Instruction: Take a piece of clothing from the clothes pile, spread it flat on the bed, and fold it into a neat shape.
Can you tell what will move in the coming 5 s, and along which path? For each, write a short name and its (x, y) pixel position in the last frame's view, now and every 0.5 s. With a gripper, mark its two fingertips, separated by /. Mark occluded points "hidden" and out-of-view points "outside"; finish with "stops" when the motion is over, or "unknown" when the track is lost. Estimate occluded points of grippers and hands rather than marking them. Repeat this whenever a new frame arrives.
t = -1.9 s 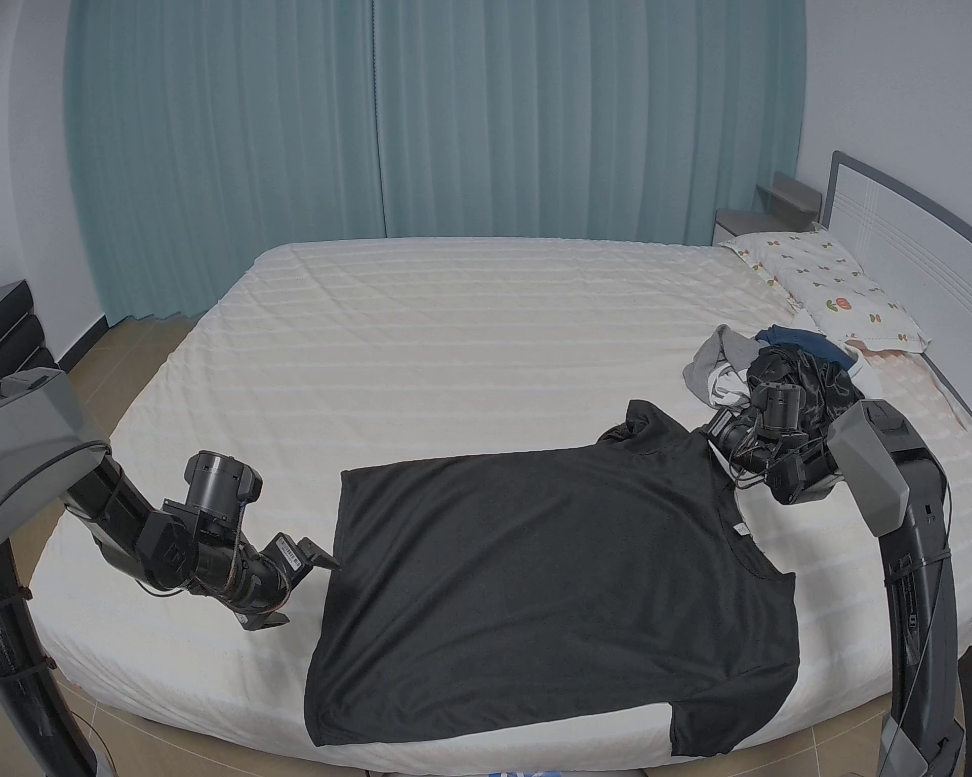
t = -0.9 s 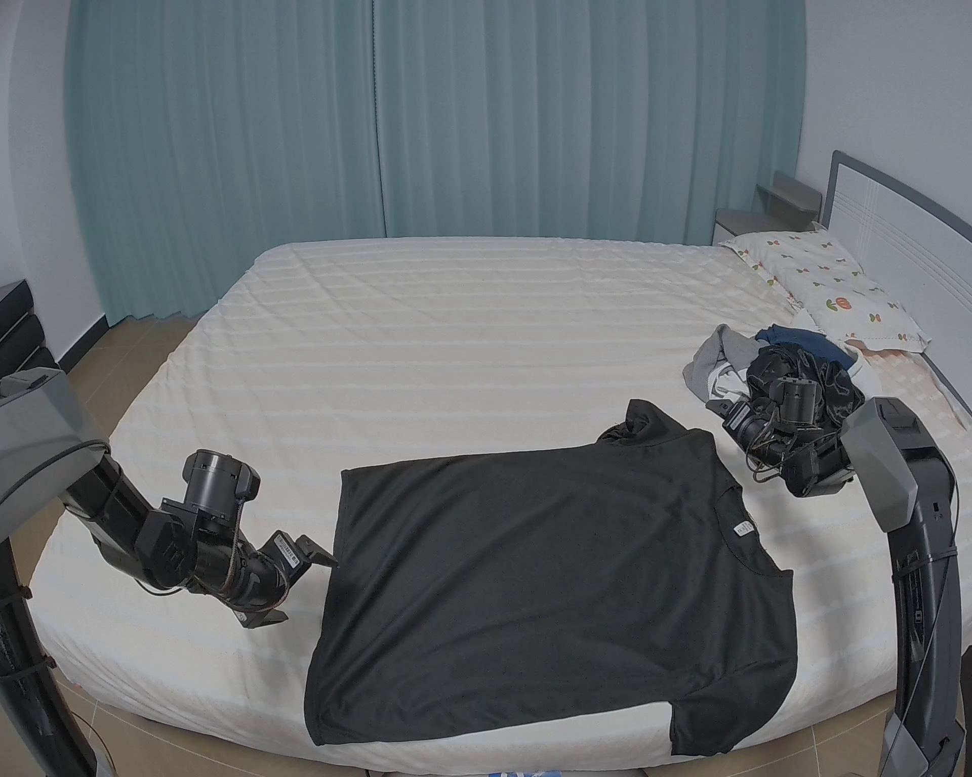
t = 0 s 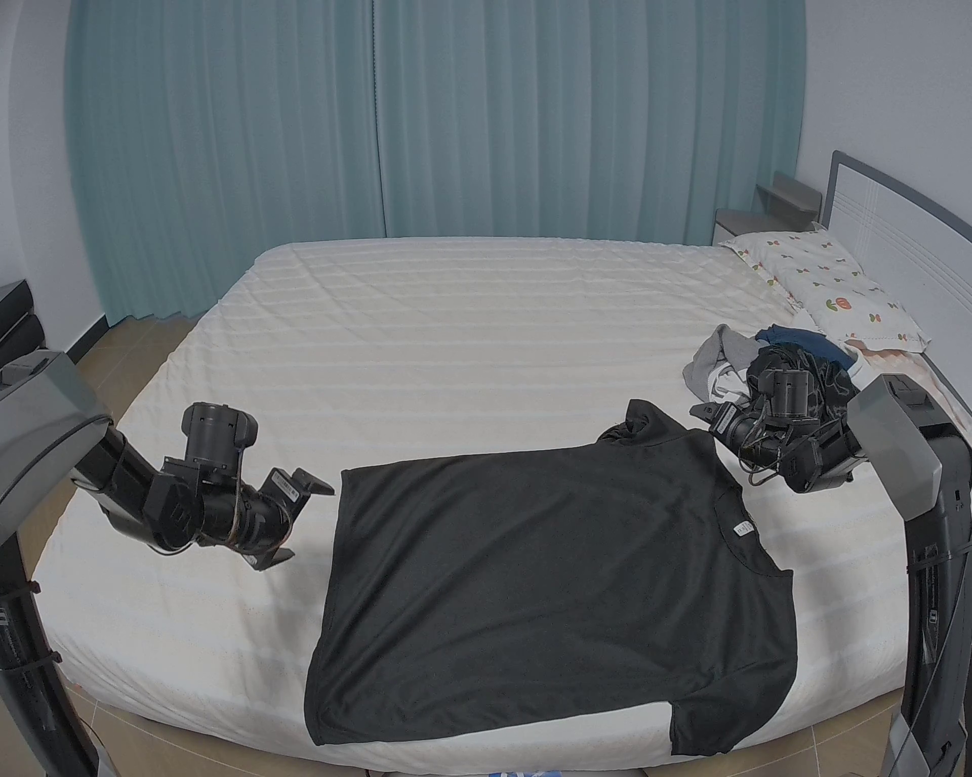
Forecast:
robot's left gripper: (293, 541)/(330, 482) (314, 473)/(348, 419) (335, 485)/(368, 437) (348, 467)/(350, 464) (342, 466)/(344, 463) (341, 468)/(343, 466) (340, 469)/(341, 466) (331, 486)/(333, 484) (330, 486)/(332, 483) (330, 449)/(332, 446) (332, 457)/(334, 454)
robot's right gripper: (699, 409)/(736, 443) (701, 419)/(739, 451) (697, 424)/(735, 455) (701, 417)/(740, 446) (696, 407)/(734, 435) (692, 419)/(723, 442) (713, 440)/(715, 441) (728, 451)/(730, 453) (730, 449)/(733, 451) (712, 403)/(750, 431) (701, 422)/(738, 448)

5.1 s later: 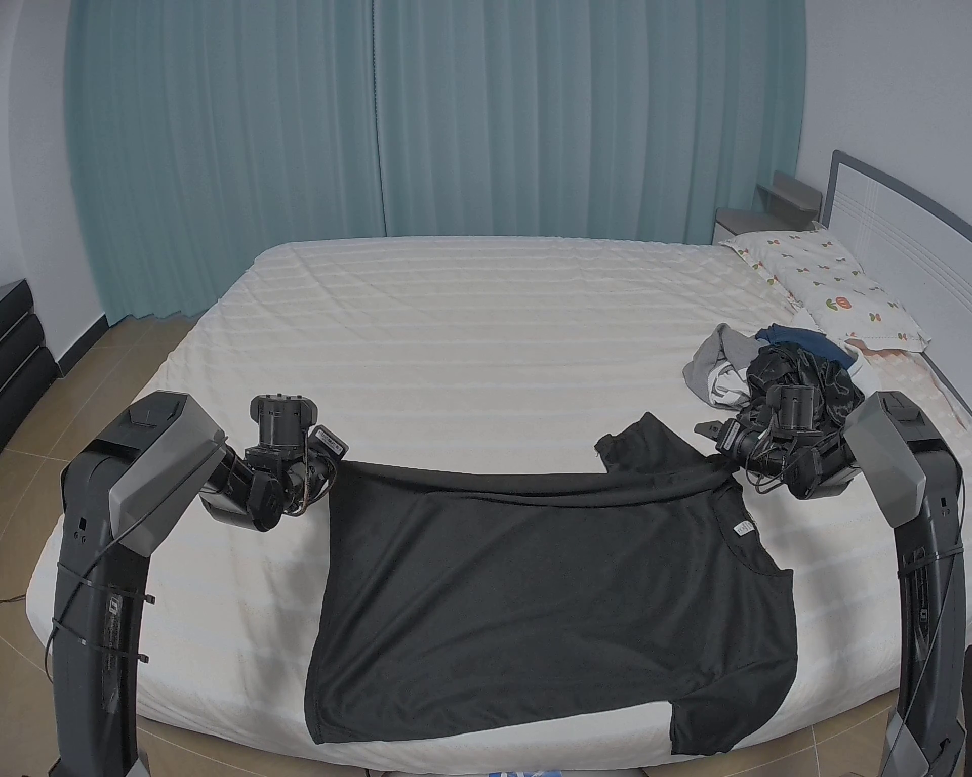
black T-shirt: (554, 592) (554, 591) (555, 586) (557, 579) (557, 576) (557, 577) (556, 568) (554, 549) (545, 536) (514, 539) (509, 545)
robot's left gripper: (333, 457)/(335, 455) (332, 458)/(334, 455) (328, 427)/(329, 425) (329, 430)/(331, 428) (319, 460)/(351, 417) (305, 469)/(339, 423) (298, 494)/(335, 445) (313, 557)/(350, 506) (325, 556)/(363, 503) (310, 553)/(348, 500) (276, 591)/(323, 547)
robot's right gripper: (702, 427)/(734, 449) (720, 435)/(722, 437) (730, 389)/(732, 390) (727, 387)/(729, 388) (708, 396)/(739, 419) (722, 417)/(758, 445) (744, 469)/(782, 499) (774, 508)/(802, 546) (766, 514)/(795, 551) (760, 523)/(789, 559) (721, 548)/(754, 580)

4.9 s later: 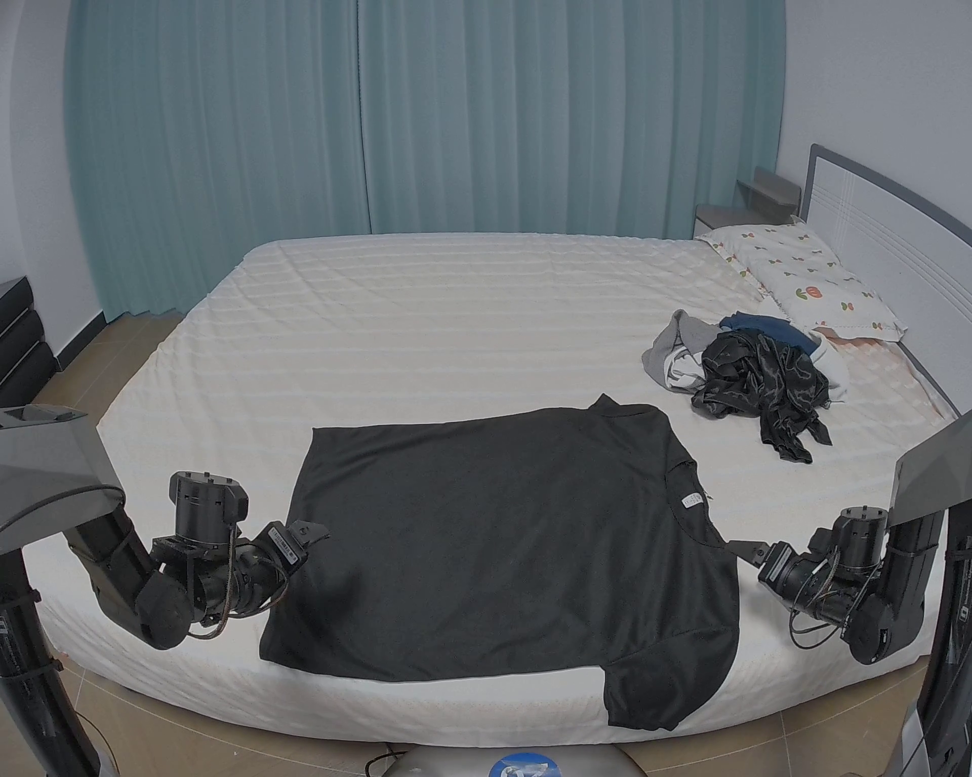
robot's left gripper: (279, 582)/(326, 536) (263, 604)/(313, 564) (260, 623)/(313, 590) (256, 639)/(312, 611) (267, 648)/(319, 618) (263, 649)/(313, 625) (277, 649)/(286, 645) (270, 652)/(273, 651) (268, 648)/(271, 646) (269, 646)/(272, 645) (269, 637)/(272, 635)
robot's right gripper: (729, 544)/(761, 576) (723, 566)/(741, 582) (742, 591)/(744, 593) (728, 577)/(760, 609) (731, 576)/(763, 609) (731, 576)/(763, 608) (731, 577)/(764, 609) (732, 582)/(764, 614) (722, 596)/(757, 625) (728, 597)/(730, 598) (723, 551)/(724, 552)

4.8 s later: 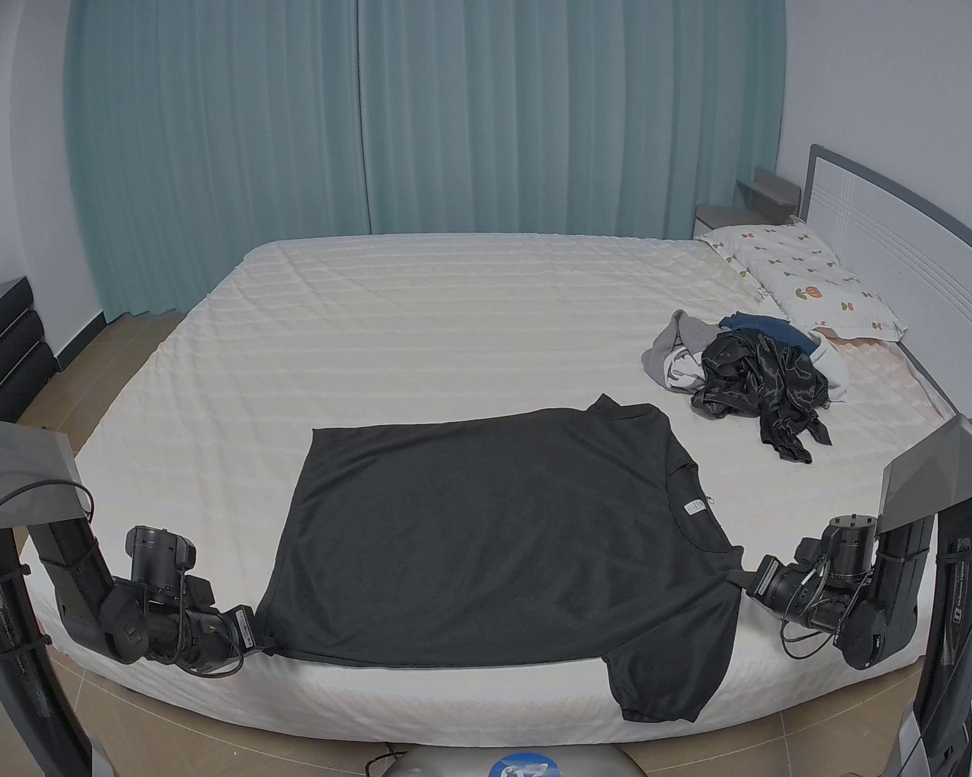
black T-shirt: (509, 542) (506, 539) (506, 539) (506, 539) (506, 539) (507, 540) (507, 542) (506, 549) (505, 566) (504, 582) (503, 581)
robot's left gripper: (269, 642)/(273, 641) (270, 637)/(273, 636) (271, 639)/(274, 637) (272, 639)/(275, 637) (272, 639)/(275, 638) (275, 640)/(278, 638) (257, 642)/(260, 640) (248, 656)/(252, 655) (241, 687)/(245, 687) (232, 703)/(236, 704) (224, 721)/(228, 722)
robot's right gripper: (732, 567)/(734, 568) (712, 539)/(713, 540) (709, 534)/(742, 562) (697, 597)/(732, 617) (685, 617)/(722, 633) (714, 633)/(717, 634) (729, 640)/(732, 641) (740, 663)/(742, 663) (753, 668)/(756, 668) (761, 682)/(764, 681) (768, 691)/(771, 690)

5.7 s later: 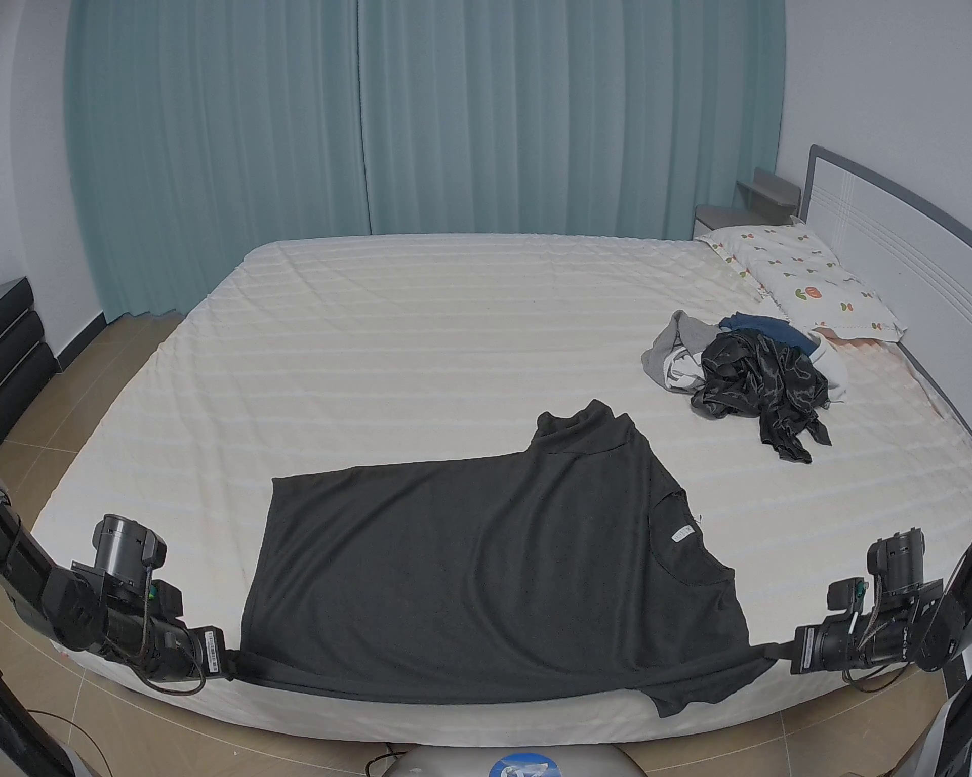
black T-shirt: (501, 574) (497, 560) (495, 557) stops
robot's left gripper: (229, 664)/(232, 663) (232, 624)/(235, 622) (237, 616)/(241, 614) (252, 606)/(254, 604) (262, 587)/(265, 584) (265, 588)/(268, 585) (261, 598)/(276, 579) (238, 595)/(274, 541) (261, 600)/(300, 543) (280, 599)/(320, 545) (262, 579)/(289, 519)
robot's right gripper: (769, 640)/(772, 640) (755, 572)/(757, 573) (743, 557)/(745, 558) (730, 549)/(733, 550) (721, 549)/(723, 550) (712, 542)/(715, 543) (697, 541)/(722, 554) (709, 519)/(747, 552) (724, 528)/(756, 568) (719, 537)/(751, 577) (717, 539)/(749, 578)

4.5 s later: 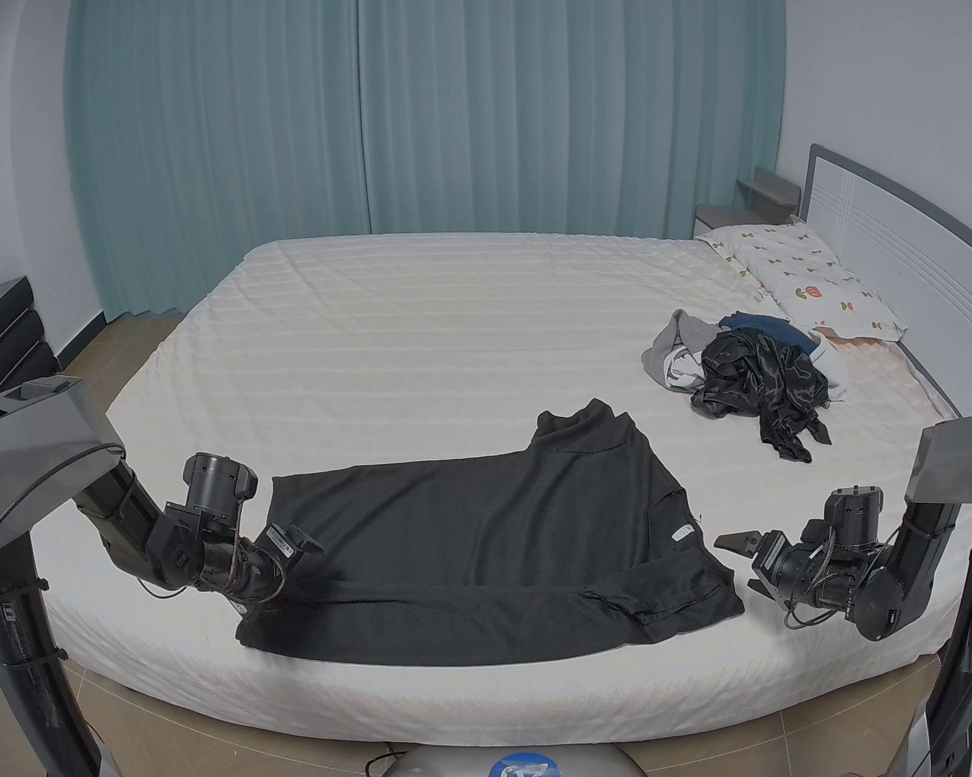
robot's left gripper: (280, 601)/(320, 547) (264, 580)/(292, 520) (250, 569)/(274, 507) (245, 584)/(282, 529) (247, 597)/(286, 544) (242, 624)/(284, 572) (231, 660)/(273, 612) (237, 661)/(280, 616) (255, 637)/(261, 632) (243, 630)/(246, 627) (236, 633)/(239, 629)
robot's right gripper: (719, 537)/(751, 577) (717, 538)/(749, 578) (716, 541)/(748, 580) (717, 542)/(750, 580) (699, 573)/(739, 609) (685, 579)/(726, 618) (713, 599)/(715, 601) (720, 606)/(722, 608) (722, 612)/(725, 613) (728, 628)/(731, 629) (725, 637)/(732, 639)

